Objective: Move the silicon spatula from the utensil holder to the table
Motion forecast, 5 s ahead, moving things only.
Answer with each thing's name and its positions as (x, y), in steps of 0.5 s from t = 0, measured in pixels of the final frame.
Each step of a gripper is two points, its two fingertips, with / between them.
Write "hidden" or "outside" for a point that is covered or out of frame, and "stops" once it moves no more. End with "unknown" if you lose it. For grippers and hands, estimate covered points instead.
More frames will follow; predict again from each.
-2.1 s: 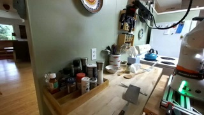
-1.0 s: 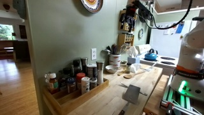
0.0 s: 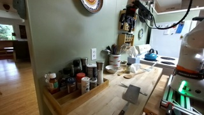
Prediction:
gripper: (129, 33)/(122, 30) (129, 33)/(122, 30) (129, 33)/(122, 30) (128, 35)/(121, 32) (124, 39)/(116, 36) (122, 42)/(115, 40) (123, 44)/(116, 42) (123, 44)/(115, 43) (122, 45)/(115, 44) (120, 48)/(113, 47) (117, 49)/(114, 49)

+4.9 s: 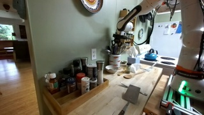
blue silicone spatula with black handle: (114, 55) (114, 55) (114, 55) (114, 54) (114, 50) (115, 45) (118, 41) (122, 38) (127, 39) (132, 47) (135, 52)
gripper: (117, 49)/(114, 49) (117, 50)/(113, 49) (115, 50)/(114, 50) (115, 50)/(114, 49) (116, 45)/(115, 44) (117, 40)/(116, 40) (119, 35)/(118, 34) (123, 30)/(122, 30) (127, 31)/(126, 31) (130, 39)/(129, 39) (132, 45)/(131, 45)

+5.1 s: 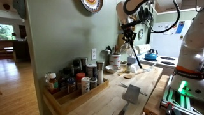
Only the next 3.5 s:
blue silicone spatula with black handle: (135, 53) (135, 59) (135, 65) (133, 71) (132, 73) (130, 76) (128, 80) (127, 83)
gripper: (132, 45)/(131, 45) (131, 48)/(130, 49) (130, 56)/(129, 57) (128, 64)/(127, 64) (125, 67)/(124, 67) (124, 67)/(121, 69) (124, 63)/(117, 68) (123, 55)/(115, 58)

